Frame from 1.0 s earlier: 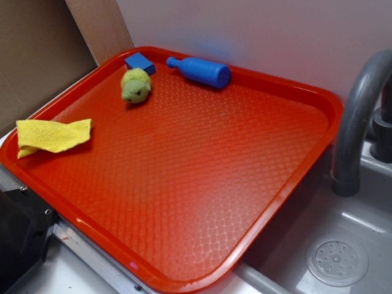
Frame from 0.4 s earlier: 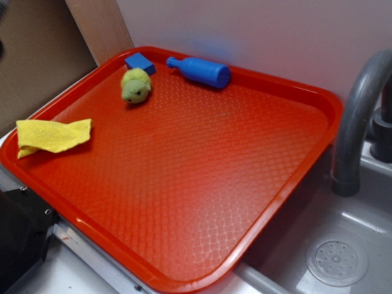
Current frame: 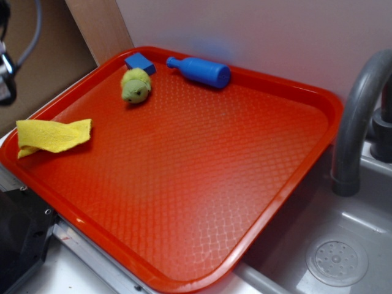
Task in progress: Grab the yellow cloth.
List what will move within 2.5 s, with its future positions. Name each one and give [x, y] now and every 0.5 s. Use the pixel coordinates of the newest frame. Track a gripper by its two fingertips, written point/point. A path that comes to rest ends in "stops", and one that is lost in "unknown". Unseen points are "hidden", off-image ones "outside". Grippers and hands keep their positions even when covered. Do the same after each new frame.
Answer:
yellow cloth: [51, 136] [50, 136] [49, 135] [46, 128] [40, 91] [36, 11]
robot's right gripper: [6, 78]/[11, 93] [34, 119]/[40, 140] [41, 127]/[49, 140] [43, 132]/[47, 140] [36, 88]/[47, 91] [45, 3]/[61, 0]

